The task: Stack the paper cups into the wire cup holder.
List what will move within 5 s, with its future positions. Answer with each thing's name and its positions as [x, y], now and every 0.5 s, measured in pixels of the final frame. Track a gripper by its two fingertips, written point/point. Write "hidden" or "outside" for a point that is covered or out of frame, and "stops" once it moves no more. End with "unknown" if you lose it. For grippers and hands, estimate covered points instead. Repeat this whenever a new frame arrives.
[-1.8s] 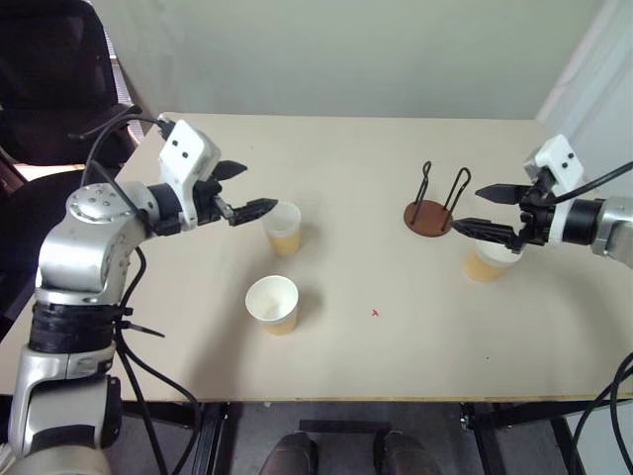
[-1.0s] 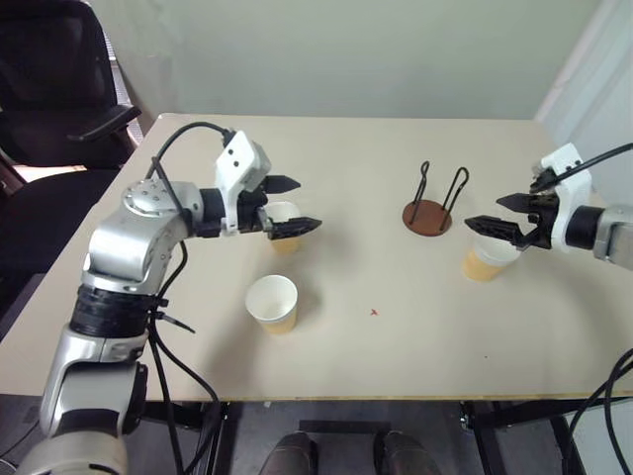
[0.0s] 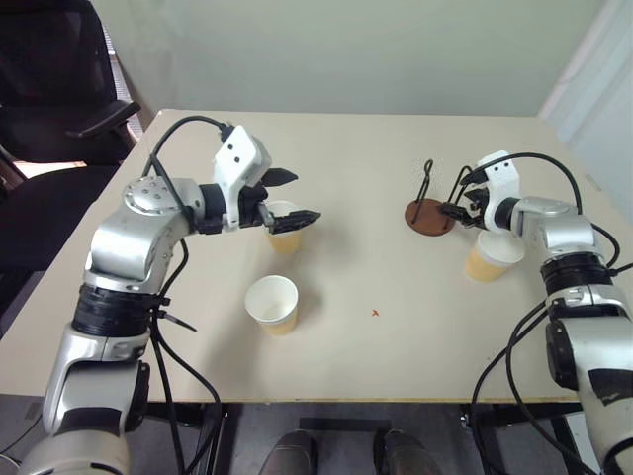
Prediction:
wire cup holder with wooden base: [433, 203] [433, 202] [412, 230] [378, 279] [373, 295] stops
paper cup: [273, 304] [273, 304] [273, 304] [273, 304] [273, 304] [273, 304] [273, 304] [276, 298] [280, 293] [315, 276] [362, 254]
left gripper: [298, 177]/[321, 214] [301, 186]/[319, 225] [306, 205]/[316, 249] [306, 237]/[304, 286] [299, 255]/[292, 306] [296, 260]/[290, 312] [268, 280]/[248, 332] [273, 292]/[265, 323] [279, 305]/[281, 314] [312, 284]/[314, 296] [354, 256]/[357, 272]
right gripper: [463, 193]/[436, 207] [457, 194]/[446, 201] [434, 220]/[431, 224] [398, 268]/[395, 273] [399, 277]/[392, 297] [443, 261]/[431, 287] [447, 252]/[438, 280] [448, 251]/[440, 282] [448, 249]/[441, 283] [456, 252]/[448, 286] [465, 255]/[456, 292]

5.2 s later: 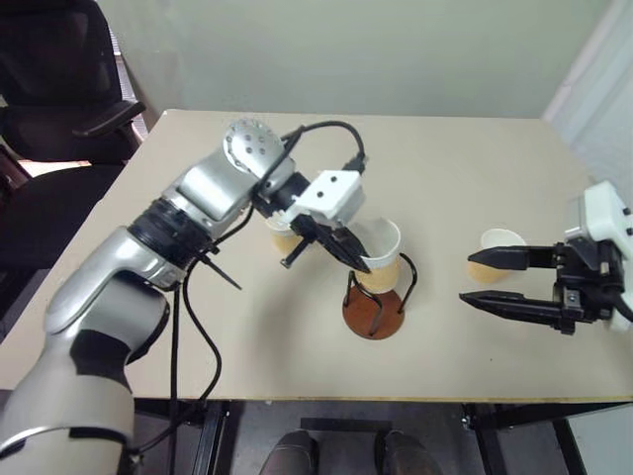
paper cup: [375, 254] [375, 270] [375, 285] stops
paper cup: [492, 254] [492, 254] [492, 254] [492, 254] [483, 239] [451, 222] [404, 239] [384, 260] [376, 279] stops
left gripper: [368, 256]/[371, 272] [354, 232]/[352, 264] [340, 209]/[333, 255] [326, 205]/[322, 253] [325, 209]/[322, 258] [321, 212]/[318, 260] [317, 218]/[313, 265] [316, 211]/[312, 259] [312, 198]/[312, 247] [289, 201]/[285, 240] [280, 219]/[271, 249]
right gripper: [467, 258]/[458, 295] [487, 243]/[471, 281] [506, 227]/[485, 268] [495, 242]/[483, 277] [482, 238]/[472, 255] [459, 229]/[448, 242] [413, 248]/[407, 264] [395, 238]/[394, 266] [388, 204]/[395, 250] [424, 181]/[421, 228] [448, 173]/[438, 219]

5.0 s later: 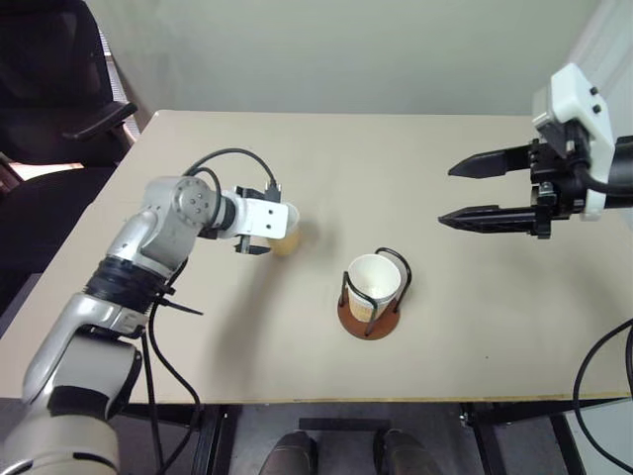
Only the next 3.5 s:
paper cup: [282, 228] [287, 228] [300, 229] [357, 215] [379, 241] [370, 253] [367, 254] [372, 274]
left gripper: [280, 219]/[271, 249] [284, 233]/[284, 250] [296, 237]/[302, 250] [347, 219]/[354, 241] [368, 243]/[373, 268] [361, 255]/[363, 278] [359, 255]/[360, 278] [371, 262]/[345, 291]
right gripper: [448, 173]/[438, 219] [455, 180]/[446, 224] [471, 180]/[464, 224] [503, 200]/[507, 256] [506, 210]/[512, 275] [506, 211]/[511, 275] [505, 212]/[510, 277] [501, 216]/[507, 280]

